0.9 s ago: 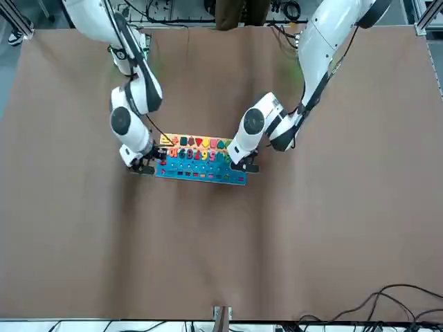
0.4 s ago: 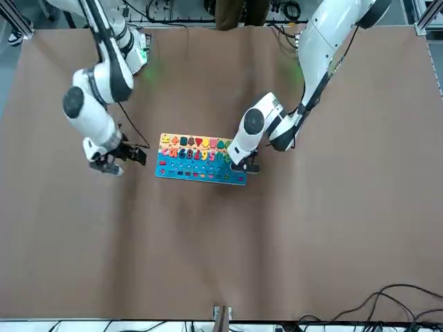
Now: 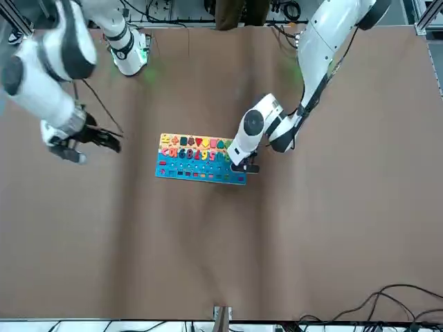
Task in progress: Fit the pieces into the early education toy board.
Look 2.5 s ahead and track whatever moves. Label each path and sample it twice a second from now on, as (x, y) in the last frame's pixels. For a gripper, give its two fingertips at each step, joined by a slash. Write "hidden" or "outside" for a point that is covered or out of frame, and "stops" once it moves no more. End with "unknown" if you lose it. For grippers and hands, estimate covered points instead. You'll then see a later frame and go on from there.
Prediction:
left gripper: (120, 144)/(118, 152) (67, 147)/(64, 154) (36, 144)/(32, 151) (43, 146)/(40, 154) (46, 145)/(43, 152) (47, 146)/(44, 154)
right gripper: (243, 159)/(242, 165) (242, 160)/(242, 167) (242, 159)/(242, 168) (251, 166)/(251, 175) (292, 177)/(295, 186) (339, 169)/(341, 178)

